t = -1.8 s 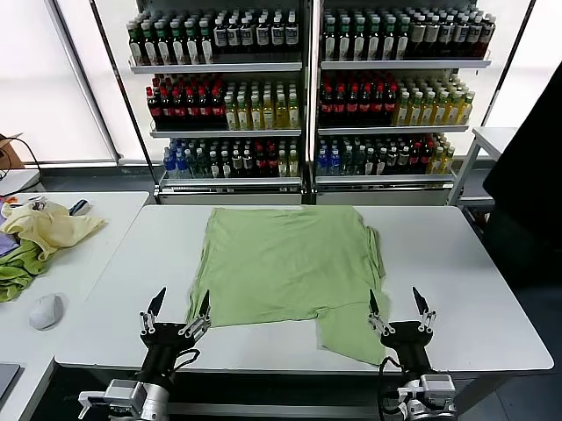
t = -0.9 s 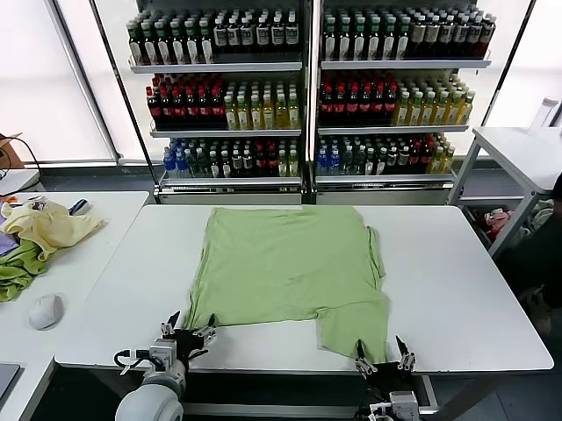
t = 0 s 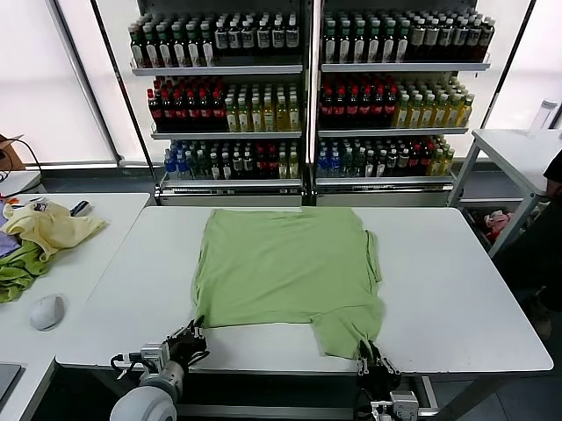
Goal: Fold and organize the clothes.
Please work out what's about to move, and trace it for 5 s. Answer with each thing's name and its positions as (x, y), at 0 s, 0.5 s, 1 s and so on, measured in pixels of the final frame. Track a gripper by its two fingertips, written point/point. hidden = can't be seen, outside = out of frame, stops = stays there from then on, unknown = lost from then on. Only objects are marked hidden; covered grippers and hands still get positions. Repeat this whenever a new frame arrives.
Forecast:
light green shirt: (292, 273) (289, 262) (287, 251) (285, 245) (285, 246) (285, 246) (285, 246) (287, 251) (289, 258) (291, 269) (291, 287)
robot's left gripper: (203, 325)/(206, 325) (198, 296)/(200, 296) (199, 272)/(201, 272) (207, 261)/(209, 260) (211, 257)/(213, 257) (192, 260)/(212, 262) (181, 268)/(209, 271) (199, 277)/(207, 278) (203, 282)/(205, 282) (198, 306)/(200, 307) (181, 318)/(192, 321)
robot's right gripper: (366, 355)/(361, 355) (375, 312)/(371, 312) (373, 271)/(370, 271) (364, 241)/(361, 242) (351, 240)/(348, 241) (369, 247)/(349, 252) (382, 267)/(355, 271) (369, 280)/(360, 281) (372, 293)/(368, 294) (378, 323)/(374, 324) (400, 310)/(382, 314)

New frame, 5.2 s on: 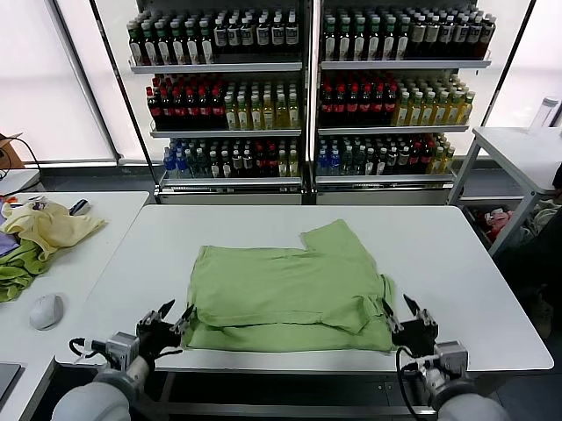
light green shirt: (292, 295) (292, 295) (292, 295) (291, 295) (290, 294) (290, 294) (290, 295) (290, 298) (290, 305) (290, 311) (291, 315)
robot's left gripper: (174, 301)/(194, 306) (174, 259)/(207, 265) (188, 248)/(217, 253) (191, 253)/(218, 257) (206, 262)/(217, 263) (208, 262)/(210, 262) (205, 255)/(207, 255) (205, 263)/(207, 263) (205, 290)/(207, 290) (201, 295)/(210, 298) (180, 293)/(210, 298)
robot's right gripper: (404, 289)/(377, 293) (385, 245)/(353, 249) (369, 230)/(341, 233) (365, 241)/(339, 244) (354, 246)/(342, 248) (348, 243)/(346, 243) (352, 235)/(350, 235) (365, 248)/(363, 248) (375, 283)/(373, 284) (378, 297)/(368, 298) (389, 300)/(359, 304)

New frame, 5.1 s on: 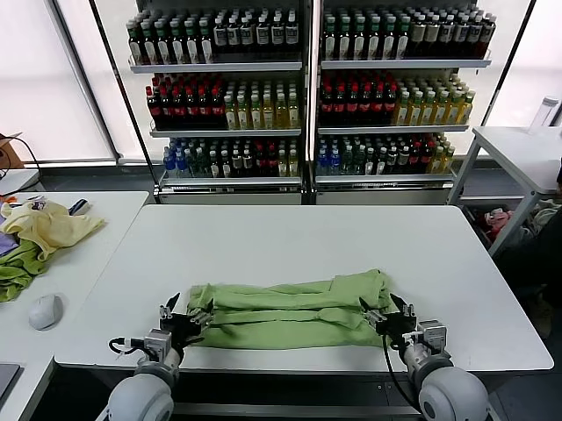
light green shirt: (291, 315) (290, 315) (283, 316) (247, 312) (172, 302) (194, 303) (212, 307) stops
robot's left gripper: (179, 296)/(213, 301) (187, 304)/(211, 306) (199, 313)/(203, 313) (165, 297)/(168, 297) (82, 258)/(85, 257) (157, 256)/(160, 255) (227, 280)/(229, 280) (242, 292)/(257, 296) (196, 280)/(231, 286) (158, 286)/(191, 286) (159, 297)/(189, 293)
robot's right gripper: (390, 300)/(357, 305) (390, 300)/(356, 305) (391, 296)/(357, 301) (390, 290)/(357, 294) (389, 285)/(356, 290) stops

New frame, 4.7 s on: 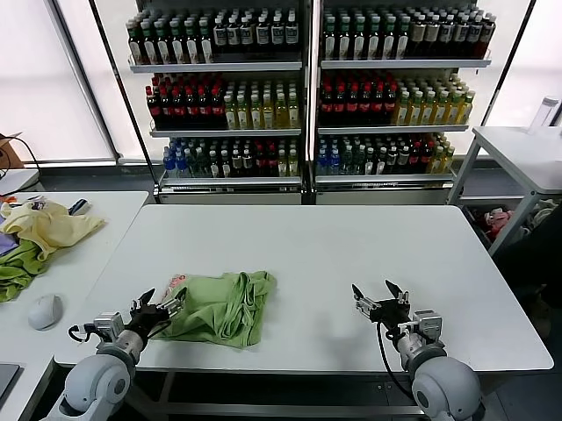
light green shirt: (214, 308) (215, 308) (217, 308) (210, 303) (147, 285) (130, 278) (182, 287) (237, 292) (249, 294) (249, 294) (254, 292)
robot's left gripper: (155, 290)/(187, 289) (164, 301)/(191, 296) (178, 300)/(187, 296) (173, 285)/(175, 284) (115, 262)/(116, 260) (102, 247)/(104, 246) (217, 267)/(219, 266) (283, 271)/(291, 271) (260, 258)/(288, 263) (173, 258)/(209, 256) (152, 261)/(189, 258)
robot's right gripper: (385, 286)/(352, 290) (389, 284)/(355, 289) (389, 284)/(356, 289) (391, 284)/(357, 288) (391, 280)/(357, 284) (388, 283)/(355, 287) (398, 282)/(364, 285) (400, 279)/(365, 282) (374, 278)/(341, 280) (320, 290)/(289, 290) (303, 290)/(287, 290)

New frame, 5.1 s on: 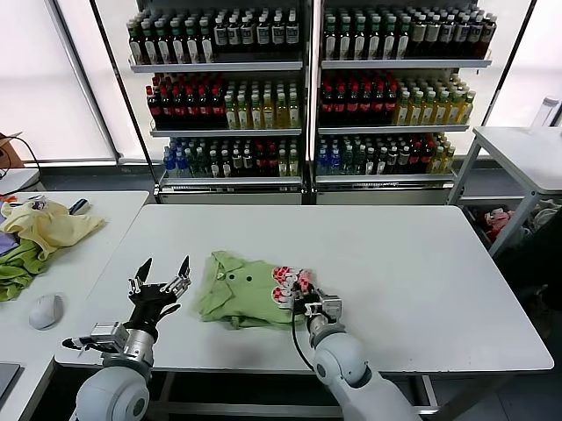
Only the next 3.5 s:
light green shirt: (255, 292) (292, 280) (306, 276) (311, 275) stops
robot's left gripper: (151, 261)/(188, 258) (153, 264)/(190, 262) (165, 266)/(203, 266) (171, 271)/(209, 273) (172, 275)/(212, 278) (172, 275)/(213, 279) (172, 276)/(214, 280) (171, 270)/(214, 275)
robot's right gripper: (305, 287)/(292, 287) (340, 254)/(337, 254) (381, 244)/(360, 249) (419, 267)/(381, 271) (428, 269)/(386, 272) (431, 268)/(389, 271) (433, 268)/(390, 271) (447, 266)/(402, 268)

